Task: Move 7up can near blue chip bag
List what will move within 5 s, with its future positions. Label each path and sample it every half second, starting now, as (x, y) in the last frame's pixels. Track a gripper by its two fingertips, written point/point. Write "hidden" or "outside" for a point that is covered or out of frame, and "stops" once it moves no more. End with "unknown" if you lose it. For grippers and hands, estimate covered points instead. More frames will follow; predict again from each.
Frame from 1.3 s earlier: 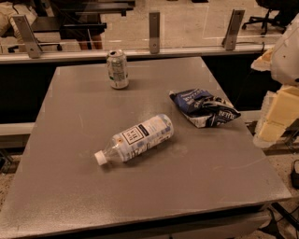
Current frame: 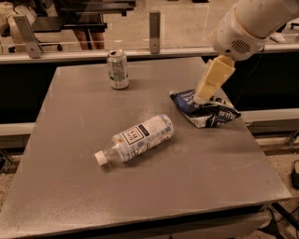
silver and green 7up can: (118, 70) (118, 70) (118, 70) (118, 70) (118, 70) (118, 70) (118, 70) (120, 69) (132, 66) (144, 64) (152, 69)
robot gripper: (199, 101)/(209, 40) (174, 92)/(183, 43) (150, 82)/(157, 46) (130, 76)/(137, 48) (121, 75)/(128, 49) (114, 77)/(121, 52) (112, 74)/(117, 57) (115, 70)/(118, 60) (127, 67)/(130, 57) (140, 66)/(143, 56) (148, 70)/(150, 60)

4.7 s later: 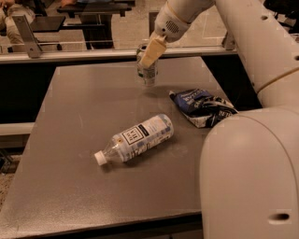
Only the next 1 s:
silver and green 7up can: (147, 65) (153, 73) (156, 84)
robot gripper: (143, 67)/(146, 56) (149, 74)/(152, 63) (154, 84)/(156, 72)

